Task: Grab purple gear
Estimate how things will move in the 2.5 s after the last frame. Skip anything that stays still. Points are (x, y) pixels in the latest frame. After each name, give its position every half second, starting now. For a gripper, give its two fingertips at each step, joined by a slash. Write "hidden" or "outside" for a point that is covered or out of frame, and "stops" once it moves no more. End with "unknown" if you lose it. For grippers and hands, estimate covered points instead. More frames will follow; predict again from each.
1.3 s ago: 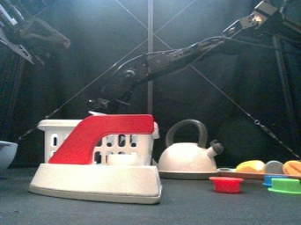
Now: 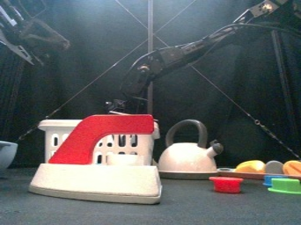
right gripper: (119, 159)/(125, 154) (120, 160)/(126, 155) (120, 163)/(126, 159) (119, 167)/(125, 163) stops

